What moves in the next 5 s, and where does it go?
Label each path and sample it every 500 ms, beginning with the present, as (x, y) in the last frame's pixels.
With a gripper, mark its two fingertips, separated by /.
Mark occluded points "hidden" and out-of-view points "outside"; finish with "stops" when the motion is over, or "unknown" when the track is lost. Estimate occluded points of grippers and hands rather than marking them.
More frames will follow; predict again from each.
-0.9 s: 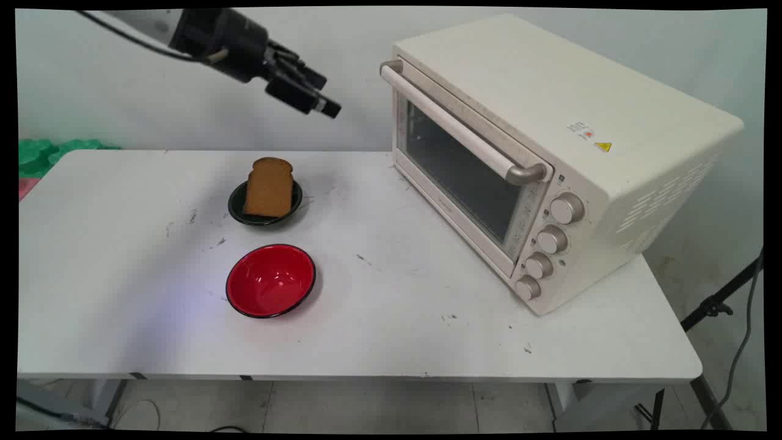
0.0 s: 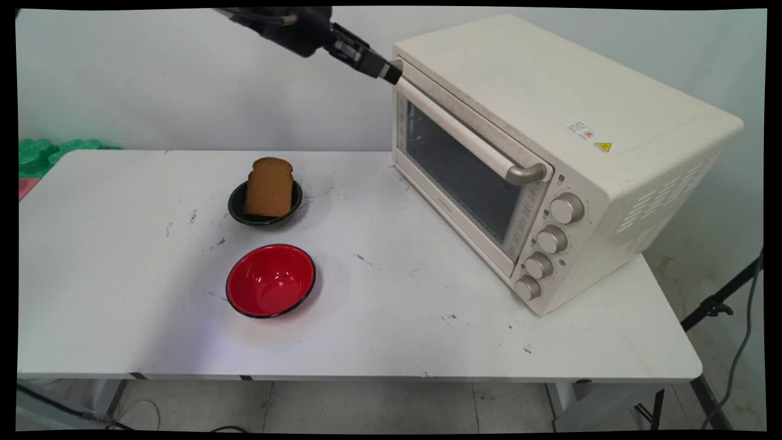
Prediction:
toaster oven glass door with handle: (459, 164) (459, 164) (459, 164) (459, 164) (459, 164) (458, 165) (450, 170) (441, 176) (430, 183) (419, 191) (409, 200)
black robot gripper: (397, 78)/(398, 67) (414, 76)/(408, 71) (431, 83)/(424, 78) (443, 92)/(437, 86) (447, 99)/(441, 94) (445, 108)/(440, 103) (430, 119)/(426, 114) (414, 131)/(409, 126) (394, 145)/(389, 140) (373, 159)/(368, 154) (354, 175)/(350, 169)

